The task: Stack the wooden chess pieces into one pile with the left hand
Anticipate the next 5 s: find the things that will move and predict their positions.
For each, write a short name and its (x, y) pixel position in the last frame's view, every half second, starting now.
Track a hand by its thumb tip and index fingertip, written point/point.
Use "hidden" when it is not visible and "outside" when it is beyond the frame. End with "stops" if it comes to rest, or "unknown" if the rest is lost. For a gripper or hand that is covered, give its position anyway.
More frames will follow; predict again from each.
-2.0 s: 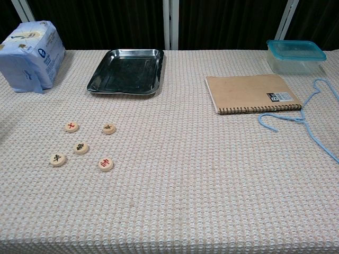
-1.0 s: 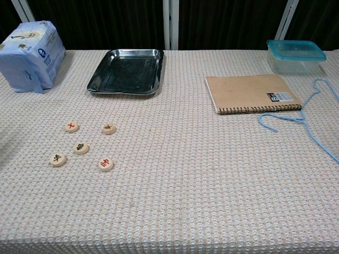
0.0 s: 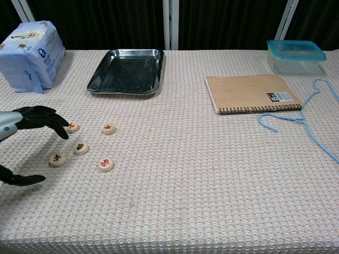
wooden chess piece with black character: (58, 160) (58, 160) (58, 160) (57, 160) (53, 149) (80, 139) (81, 143) stops
left robot hand: (45, 178)/(67, 138) (52, 171)/(67, 147) (52, 168)/(62, 152) (54, 167)/(62, 153) (50, 156)/(58, 142) (77, 146)/(85, 132) (78, 150)/(85, 137) (78, 151)/(86, 138) (75, 144)/(85, 130) (71, 128)/(83, 111) (74, 126)/(85, 110)

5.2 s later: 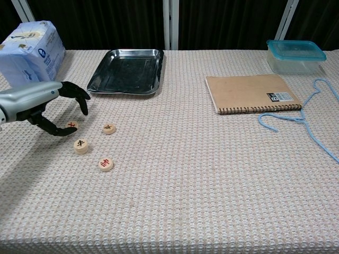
wooden chess piece with red cross-like character: (72, 126) (72, 126) (71, 126) (74, 125) (78, 124) (77, 139) (78, 141) (81, 142) stops
left robot hand: (76, 129)/(86, 114) (71, 131)/(78, 118) (70, 132)/(76, 120) (73, 131)/(79, 120) (76, 131)/(84, 119) (76, 145)/(83, 133) (76, 148)/(83, 135) (78, 149)/(87, 135) (78, 148)/(93, 129) (87, 158)/(105, 136) (98, 173)/(114, 154)

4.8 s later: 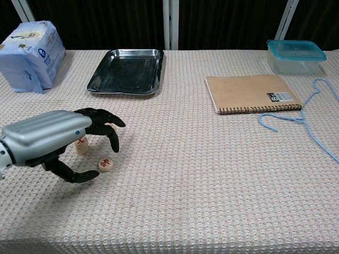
wooden chess piece with red character: (105, 165) (105, 165) (105, 166) (104, 167) (92, 143) (81, 138) stops
left robot hand: (99, 173)/(117, 151) (96, 174)/(110, 157) (99, 174)/(109, 159) (101, 174)/(110, 160) (89, 150)/(97, 137) (79, 144)/(86, 132) (76, 144)/(85, 132) (72, 134)/(92, 107) (98, 135)/(106, 129) (104, 147)/(105, 143) (101, 152)/(100, 145)

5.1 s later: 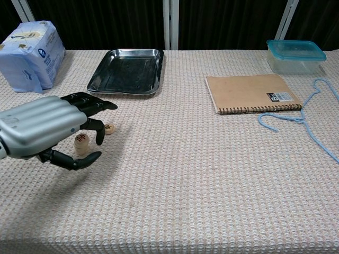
left robot hand: (101, 153)/(99, 144) (100, 157)/(98, 149) (96, 159)/(95, 150) (93, 157)/(91, 150) (93, 156)/(91, 148) (93, 157)/(93, 148) (91, 155)/(92, 147) (90, 154)/(91, 145) (93, 150)/(96, 140) (104, 136)/(119, 119) (109, 146)/(124, 125)

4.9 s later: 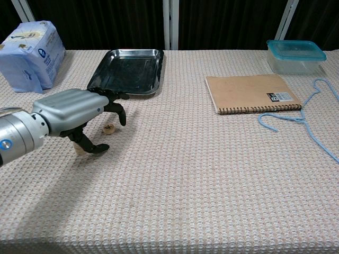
wooden chess piece with black cross-like character: (109, 129) (109, 129) (109, 129) (108, 129) (108, 131) (110, 129) (106, 120) (75, 124) (75, 137) stops
left robot hand: (109, 147)/(124, 125) (110, 144)/(123, 123) (107, 140)/(116, 122) (106, 137)/(112, 123) (106, 137)/(109, 125) (108, 135)/(111, 123) (104, 125)/(107, 113) (73, 129)/(76, 116) (73, 143)/(76, 129) (74, 141)/(77, 128) (74, 143)/(79, 128)

